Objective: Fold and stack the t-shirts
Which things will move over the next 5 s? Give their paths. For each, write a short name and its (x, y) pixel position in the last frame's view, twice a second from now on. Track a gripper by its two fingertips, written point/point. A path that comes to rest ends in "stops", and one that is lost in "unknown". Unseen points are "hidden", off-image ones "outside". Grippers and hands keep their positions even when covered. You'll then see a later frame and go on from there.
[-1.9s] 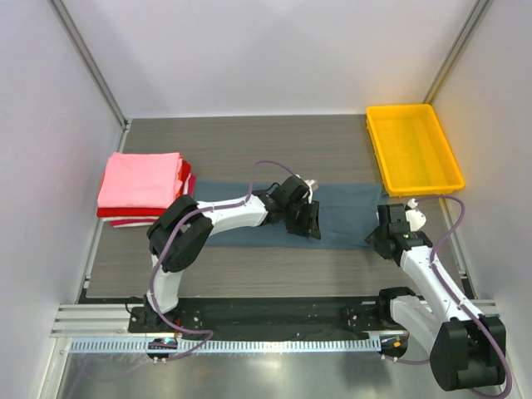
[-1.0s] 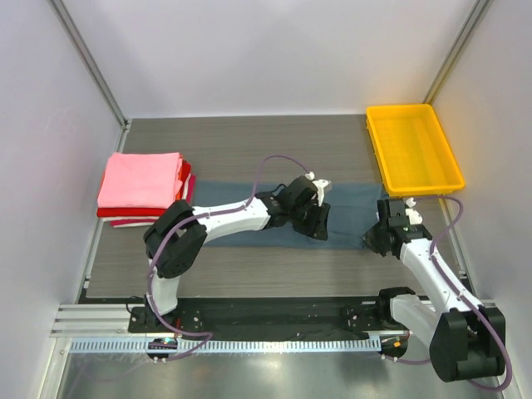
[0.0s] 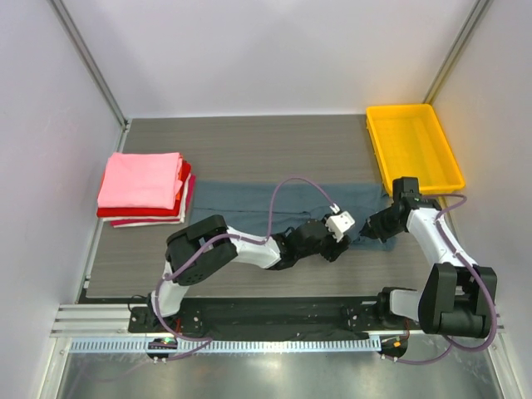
robot's left gripper: (339, 233)/(348, 246) (346, 234)/(356, 247) (354, 234)/(359, 241) (357, 241)/(357, 241) (359, 248)/(359, 248) (364, 229)/(364, 229) (361, 244)/(361, 244) (359, 235)/(359, 235) (359, 239)/(360, 239) (360, 235)/(363, 236) (339, 220)/(350, 225)
robot's right gripper: (362, 234)/(362, 234) (362, 232)/(362, 232) (362, 231)/(362, 231) (364, 231)/(365, 232) (373, 222)/(378, 232) (378, 230)/(384, 238) (378, 229)/(382, 234) (366, 235)/(370, 239) (366, 231)/(367, 233) stops

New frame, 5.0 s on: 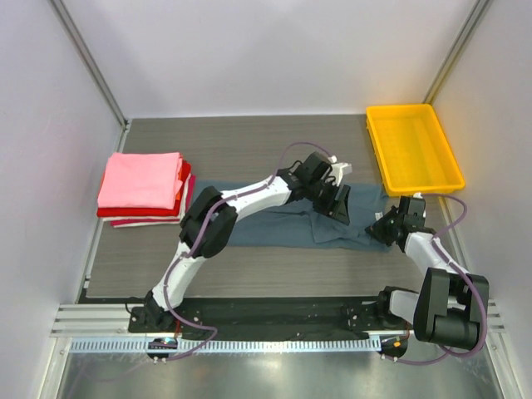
robot's left gripper: (339, 220)/(350, 225) (319, 221)/(330, 227) (310, 218)/(320, 227) (316, 225)/(320, 236) (318, 229)/(319, 233) (319, 233)/(319, 239) (316, 231)/(314, 239) (316, 233)/(314, 241) (316, 241)/(316, 241) (316, 239)/(316, 239) (314, 232)/(314, 232)
robot's right gripper: (367, 229)/(368, 230) (367, 225)/(368, 227) (363, 228)/(365, 230) (359, 239)/(359, 239) (358, 235)/(358, 235) (357, 234)/(357, 234) (356, 233)/(356, 233) (355, 233)/(355, 233) (356, 233)/(356, 233) (356, 233)/(356, 233) (362, 236)/(362, 236)

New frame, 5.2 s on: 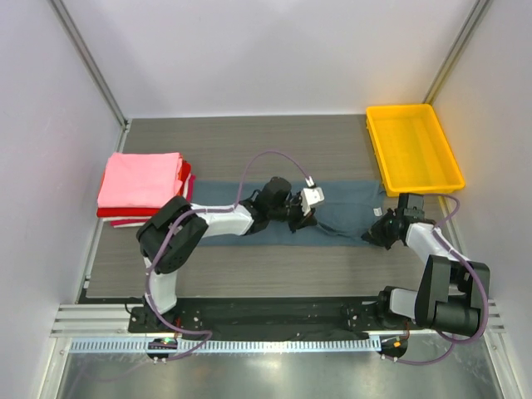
robot's left gripper: (317, 224)/(317, 224) (317, 227)/(317, 227) (314, 221)/(315, 221) (309, 226)/(311, 228) (312, 224)/(315, 228) (314, 222)/(317, 228) (346, 229)/(348, 232) (342, 235)/(344, 237) (334, 230)/(336, 232) (325, 223)/(327, 224) (323, 222)/(325, 224)
robot's right gripper: (364, 237)/(364, 237) (366, 235)/(366, 235) (361, 228)/(362, 228) (355, 235)/(355, 236) (350, 235)/(350, 236) (349, 230)/(350, 230) stops

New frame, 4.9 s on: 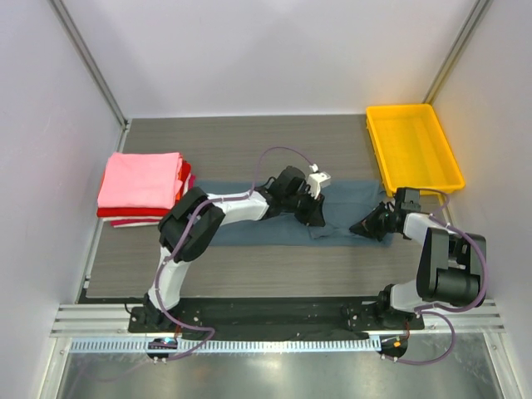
blue-grey t-shirt: (288, 214) (288, 214) (288, 214) (288, 214) (288, 214) (288, 214) (285, 210) (279, 203) (275, 189) stops
robot's left gripper: (323, 223)/(325, 225) (318, 229)/(321, 232) (353, 227)/(355, 231) (343, 239)/(346, 240) (342, 238)/(344, 239) (344, 233)/(348, 235) (253, 201)/(264, 204) (216, 225)/(235, 226) (221, 248)/(235, 253) (221, 247)/(230, 250) (230, 246)/(230, 246)
robot's right gripper: (352, 229)/(352, 229) (353, 226)/(354, 227) (356, 229)/(356, 230) (360, 231)/(360, 231) (366, 229)/(367, 230) (369, 231)/(370, 231) (366, 221)/(366, 221) (356, 188)/(356, 188) (348, 162)/(348, 162) stops

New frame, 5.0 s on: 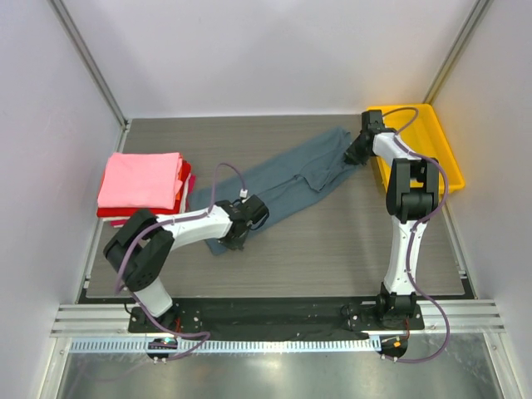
blue-grey t-shirt: (275, 189) (298, 208) (310, 218) (313, 218) (313, 218) (313, 218) (310, 215) (304, 210) (300, 206) stops
robot's left gripper: (230, 246)/(230, 246) (297, 283)/(297, 283) (341, 290)/(355, 298) (309, 191)/(324, 191) (274, 158)/(282, 153) (287, 146)/(292, 141) (290, 143)/(290, 143) (272, 138)/(272, 137) stops
robot's right gripper: (346, 162)/(347, 162) (344, 155)/(344, 155) (339, 146)/(339, 146) (339, 145)/(339, 145) (337, 145)/(337, 145) (337, 144)/(337, 144) (331, 143)/(331, 143) (320, 136)/(321, 137) (315, 134)/(324, 138) (318, 139)/(328, 143) (318, 154)/(325, 155)

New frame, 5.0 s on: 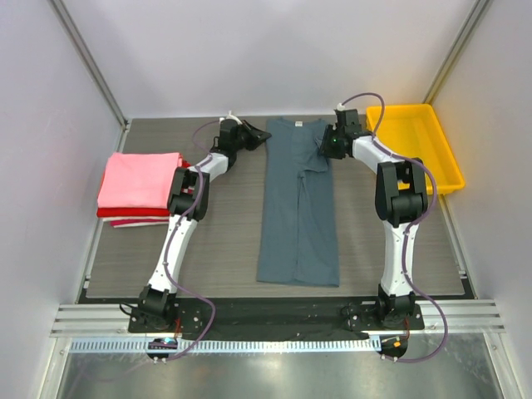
robot's left gripper: (269, 135)/(269, 135) (269, 135)/(269, 135) (269, 135)/(269, 135) (269, 135)/(269, 135) (269, 135)/(269, 135) (269, 135)/(270, 135) (269, 135)/(269, 135) (269, 135)/(270, 135) (269, 134)/(269, 134) (261, 133)/(269, 123) (244, 162)/(258, 151)
robot's right gripper: (318, 154)/(325, 155) (322, 164)/(325, 164) (324, 167)/(324, 167) (328, 158)/(328, 158) (316, 165)/(321, 163) (317, 169)/(324, 168) (325, 164)/(331, 166) (317, 147)/(317, 147) (326, 141)/(326, 141) (341, 144)/(345, 146) (344, 172)/(351, 176)

